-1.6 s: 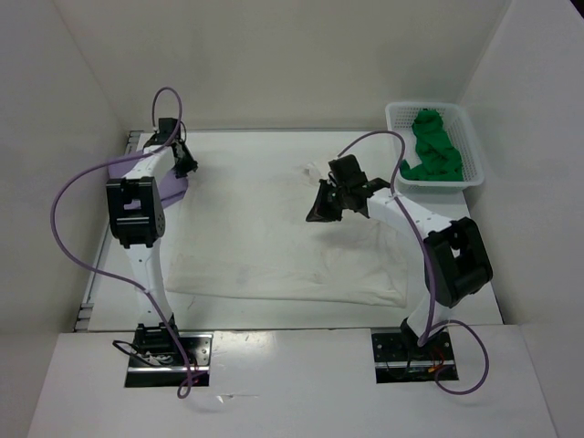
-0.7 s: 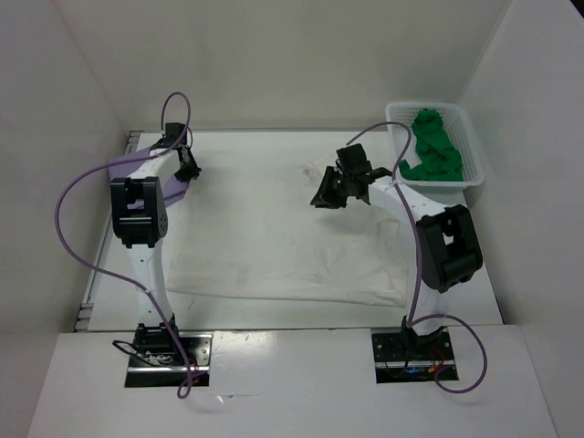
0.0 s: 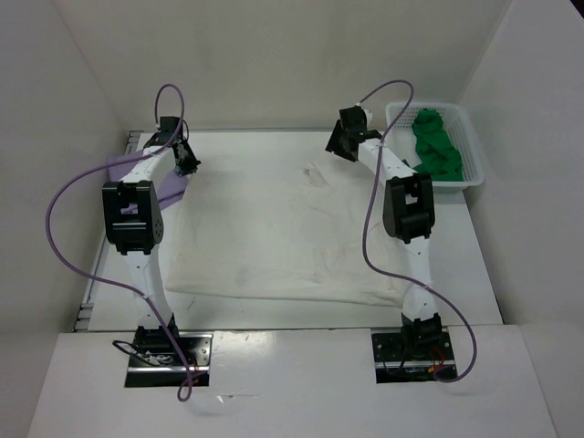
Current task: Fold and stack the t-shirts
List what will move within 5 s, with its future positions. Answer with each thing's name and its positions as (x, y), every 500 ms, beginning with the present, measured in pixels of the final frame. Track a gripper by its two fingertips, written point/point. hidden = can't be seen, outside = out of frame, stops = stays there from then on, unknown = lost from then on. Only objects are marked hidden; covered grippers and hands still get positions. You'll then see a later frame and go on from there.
white t-shirt: (285, 230) (285, 230) (285, 230) (285, 230) (287, 237) (287, 249) (288, 257) stops
robot's left gripper: (194, 171)/(194, 171) (198, 172)/(198, 172) (203, 173)/(203, 173) (203, 174)/(203, 174) (190, 177)/(190, 177) (180, 199)/(180, 199) (175, 220)/(175, 220) (163, 237)/(167, 233) (209, 230)/(214, 227) (218, 237)/(222, 234) (221, 239)/(224, 236)
robot's right gripper: (330, 150)/(343, 156) (330, 147)/(341, 151) (331, 150)/(333, 151) (332, 149)/(332, 149) (375, 164)/(375, 164) (382, 214)/(382, 214) (389, 240)/(389, 240) (388, 257)/(392, 259) (347, 236)/(349, 237) (335, 225)/(345, 228) (331, 231)/(339, 233)

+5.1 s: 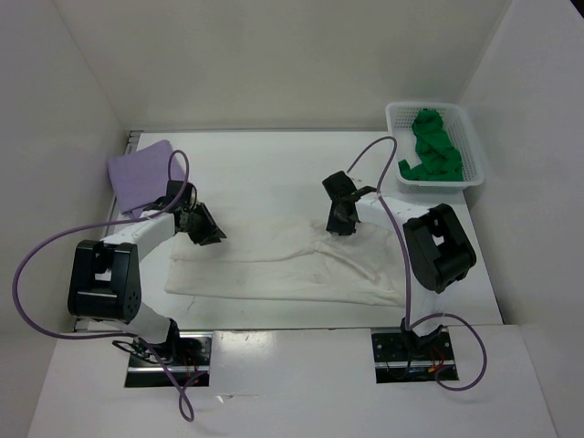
white t-shirt: (288, 260) (288, 260) (288, 260) (288, 260) (288, 260) (288, 259) (279, 250) (249, 216) (245, 211) stops
robot's left gripper: (221, 239)/(225, 236) (221, 238)/(225, 235) (222, 234)/(226, 231) (233, 223)/(236, 220) (204, 237)/(207, 234) (193, 227)/(195, 222) (225, 221)/(229, 217) (230, 230)/(237, 225) (228, 228)/(229, 227) (227, 243)/(229, 241) (227, 243)/(229, 241)
robot's right gripper: (333, 232)/(339, 233) (336, 237)/(336, 237) (313, 268)/(315, 268) (328, 246)/(328, 246) (357, 238)/(357, 238) (361, 234)/(361, 234) (328, 229)/(328, 229) (273, 176)/(284, 179) (276, 193)/(280, 194) (270, 194)/(278, 198) (268, 200)/(277, 204)

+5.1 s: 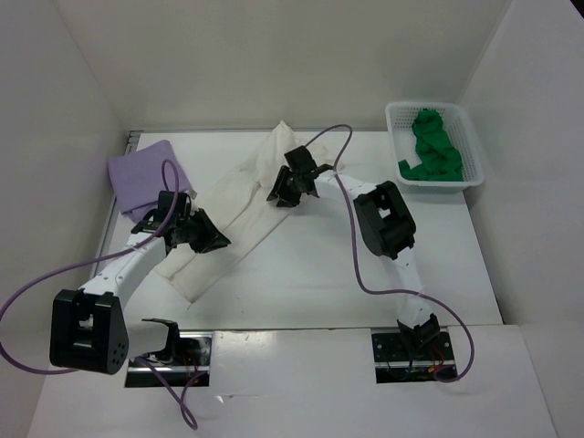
robot's left gripper: (227, 243)/(229, 241) (227, 243)/(229, 242) (227, 239)/(230, 237) (215, 237)/(217, 235) (204, 240)/(207, 237) (207, 214)/(210, 212) (211, 225)/(214, 223) (214, 225)/(218, 222) (217, 233)/(221, 229) (217, 238)/(221, 235) (217, 238)/(221, 235)
robot's right gripper: (268, 200)/(276, 204) (270, 197)/(270, 197) (277, 208)/(277, 208) (284, 207)/(284, 207) (285, 213)/(291, 215) (302, 203)/(302, 203) (305, 178)/(305, 178) (324, 173)/(331, 176) (300, 172)/(305, 174) (299, 180)/(305, 182) (297, 182)/(300, 184)

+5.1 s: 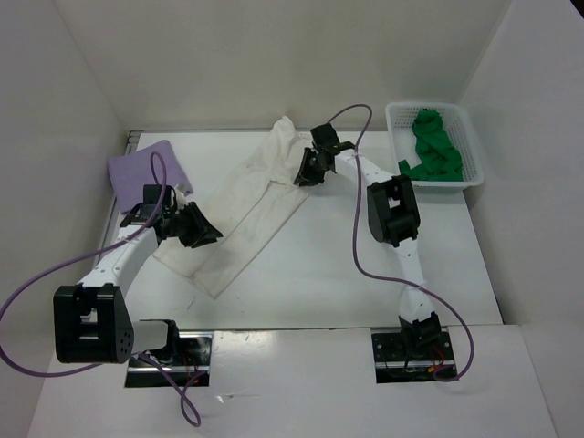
white t-shirt: (253, 207) (253, 208) (252, 210) (252, 210) (252, 210) (254, 208) (254, 208) (254, 208) (254, 208) (268, 214) (286, 221)
robot's left gripper: (217, 238)/(221, 235) (217, 238)/(222, 234) (218, 228)/(223, 225) (218, 226)/(222, 222) (216, 228)/(221, 224) (219, 237)/(225, 232) (209, 230)/(216, 224) (206, 219)/(212, 214) (203, 219)/(209, 213) (216, 220)/(230, 212) (248, 194)/(254, 190)
robot's right gripper: (295, 183)/(298, 185) (298, 194)/(298, 194) (293, 201)/(293, 201) (296, 205)/(298, 206) (308, 179)/(308, 179) (308, 152)/(309, 153) (289, 122)/(289, 122) (259, 241)/(268, 245) (238, 269)/(239, 270) (309, 261)/(316, 265) (323, 254)/(326, 256)

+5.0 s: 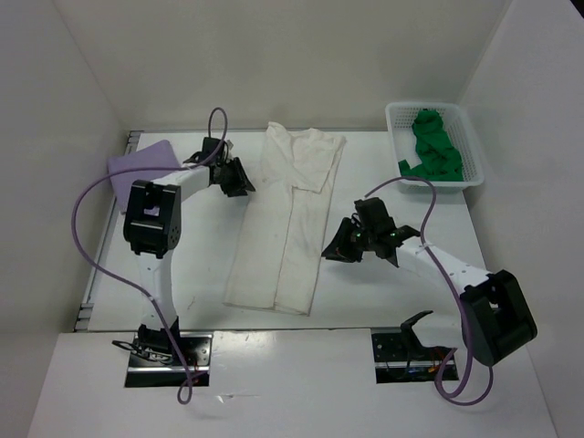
white t-shirt: (286, 221) (272, 232) (272, 232) (272, 232) (272, 230) (272, 229) (272, 230) (272, 231) (273, 220) (274, 204) (275, 191)
robot's left gripper: (248, 194)/(254, 190) (230, 211)/(234, 208) (218, 222)/(234, 209) (241, 179)/(243, 177) (230, 175)/(245, 160) (216, 259)/(226, 251) (221, 314)/(235, 306) (230, 320)/(232, 318) (237, 298)/(237, 298) (239, 230)/(239, 230) (243, 194)/(243, 194)
robot's right gripper: (323, 254)/(326, 256) (320, 245)/(326, 248) (314, 277)/(324, 281) (310, 263)/(319, 267) (310, 250)/(320, 256) (309, 278)/(320, 284) (306, 302)/(320, 307) (303, 312)/(310, 314) (301, 307)/(301, 307) (310, 225)/(310, 225) (309, 195)/(309, 195)

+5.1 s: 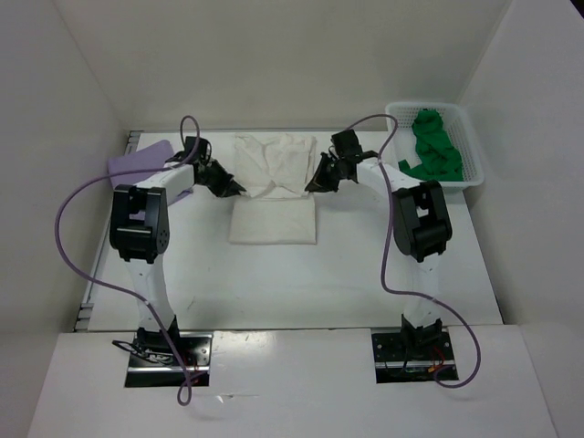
white t-shirt: (275, 190) (275, 190) (275, 190) (274, 192) (274, 192) (274, 192) (274, 194) (275, 202) (280, 215) (284, 219) (283, 205)
robot's left gripper: (243, 192)/(244, 191) (229, 185)/(235, 176) (248, 229)/(254, 223) (244, 241)/(251, 234) (225, 231)/(234, 221) (226, 249)/(235, 240) (232, 244)/(232, 244) (234, 253)/(234, 253) (229, 248)/(229, 248) (244, 196)/(244, 196) (234, 181)/(238, 177)
robot's right gripper: (307, 190)/(307, 190) (307, 177)/(311, 179) (269, 215)/(269, 215) (261, 179)/(261, 179) (295, 184)/(295, 184) (314, 239)/(324, 243) (313, 243)/(315, 244) (316, 253)/(316, 253) (326, 246)/(326, 246) (327, 192)/(327, 192) (320, 166)/(320, 166)

